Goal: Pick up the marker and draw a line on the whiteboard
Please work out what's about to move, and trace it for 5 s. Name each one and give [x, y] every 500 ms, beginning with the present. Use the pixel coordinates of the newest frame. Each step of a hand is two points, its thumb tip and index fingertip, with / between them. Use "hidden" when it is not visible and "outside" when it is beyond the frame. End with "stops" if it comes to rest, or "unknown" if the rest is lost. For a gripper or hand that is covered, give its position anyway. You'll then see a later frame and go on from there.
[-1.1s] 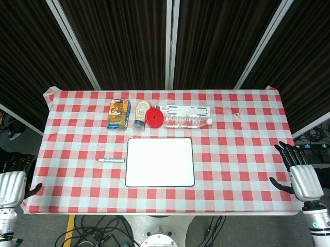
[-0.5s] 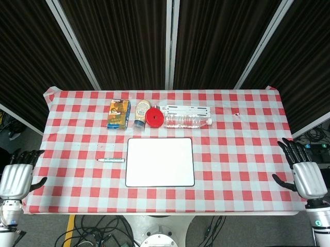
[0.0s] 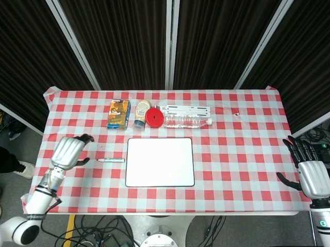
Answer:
green and white marker: [111, 160] [111, 160] [111, 160] [111, 160] [111, 161] [119, 161] [139, 157] [154, 155] [154, 157] [146, 165] [150, 160]
left robot hand: [89, 159]/[93, 140] [114, 159]/[118, 147] [119, 162]/[122, 154] [116, 164]/[120, 156] [116, 164]/[120, 156] [124, 162]/[126, 154] [144, 159]/[145, 151] [159, 157]/[160, 151] [160, 158]/[161, 152] [151, 166]/[152, 160] [155, 161]/[156, 154]
right robot hand: [277, 173]/[283, 139] [281, 174]/[287, 140] [280, 174]/[286, 141] [280, 175]/[286, 142] [279, 175]/[285, 142] [278, 175]/[284, 142] [277, 177]/[283, 143] [277, 177]/[282, 143] [276, 177]/[281, 143] [273, 177]/[276, 144] [277, 178]/[282, 144]

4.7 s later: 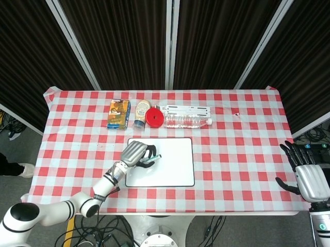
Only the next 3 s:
green and white marker: [148, 161] [151, 159] [155, 162] [146, 156] [133, 151] [107, 151] [107, 151]
left robot hand: [154, 162]/[154, 155] [156, 161]/[157, 153] [160, 163]/[160, 156] [152, 158]/[152, 151] [138, 154]/[140, 147] [111, 154]/[115, 144] [83, 149]/[82, 121]
right robot hand: [276, 178]/[280, 145] [278, 178]/[283, 144] [279, 178]/[284, 144] [280, 179]/[285, 145] [281, 179]/[286, 145] [280, 179]/[285, 146] [286, 179]/[293, 146]

